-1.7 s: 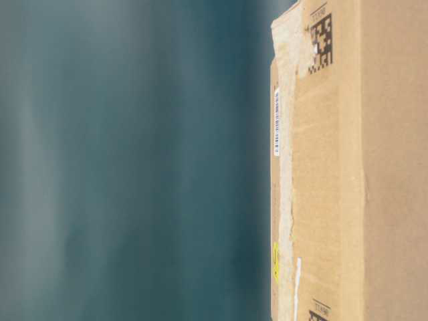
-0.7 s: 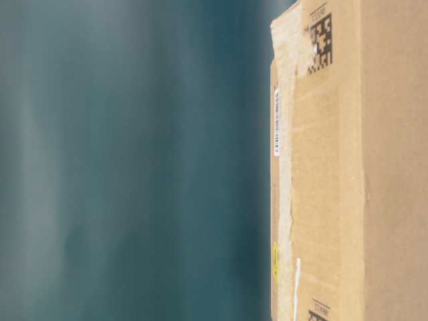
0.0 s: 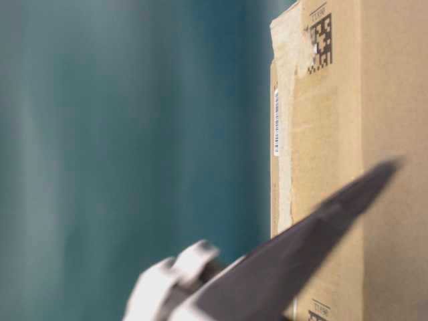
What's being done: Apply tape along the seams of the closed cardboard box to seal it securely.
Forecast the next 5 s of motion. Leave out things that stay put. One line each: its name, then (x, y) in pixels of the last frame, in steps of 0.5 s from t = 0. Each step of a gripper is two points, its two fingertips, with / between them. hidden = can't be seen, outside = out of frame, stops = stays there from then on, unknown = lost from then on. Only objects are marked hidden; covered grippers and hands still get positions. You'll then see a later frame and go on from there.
strip of brown tape: hidden hidden hidden hidden (231, 32) (226, 79) (224, 126) (255, 144) (281, 167) (287, 177) (292, 177)
left gripper: (399, 160)/(396, 166) outside outside outside (189, 70)/(211, 62) (186, 113)/(204, 107) (187, 156)/(201, 152) (216, 180)/(227, 178) (263, 206)/(268, 214) (286, 216)/(288, 229) (293, 217)/(295, 231)

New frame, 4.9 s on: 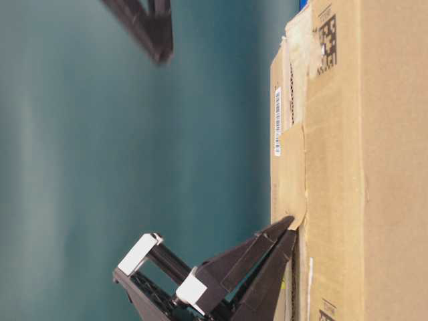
strip of brown tape: (292, 177) (293, 177) (293, 177) (296, 177) (299, 177) (301, 178) (302, 178) (303, 178) (301, 178) (293, 177) (292, 177)
left gripper: (293, 217)/(295, 231) (294, 217)/(296, 231) (294, 217)/(296, 231) (294, 217)/(295, 230) (282, 207)/(295, 227) (252, 180)/(304, 229) (263, 182)/(308, 236) (265, 196)/(308, 250) (178, 198)/(235, 234) (116, 206)/(131, 213) (208, 187)/(216, 191)
right gripper: (158, 64)/(167, 61) (215, 122)/(228, 120) (265, 169)/(281, 168) (283, 173)/(302, 172) (288, 169)/(307, 168) (290, 167)/(307, 165) (291, 166)/(308, 164) (292, 165)/(308, 163) (284, 137)/(301, 133) (166, 139)/(176, 136) (223, 183)/(231, 180)

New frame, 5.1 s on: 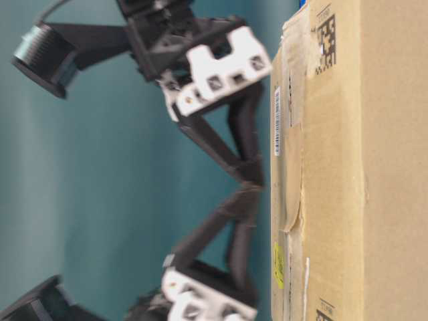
strip of brown tape: (292, 177) (298, 177) (303, 177) (295, 177) (299, 178) (309, 180) (302, 180) (295, 179) stops
left gripper: (251, 185)/(259, 188) (271, 202)/(279, 208) (290, 219)/(298, 227) (223, 191)/(231, 196) (293, 172)/(302, 178) (309, 204)/(320, 209) (242, 219)/(252, 223) (171, 230)/(180, 233) outside outside outside
right gripper: (253, 189)/(261, 186) (272, 167)/(279, 164) (290, 146)/(297, 142) (238, 141)/(247, 138) (283, 183)/(293, 179) (305, 177)/(314, 174) (243, 140)/(251, 138) (175, 103)/(183, 101) outside outside outside

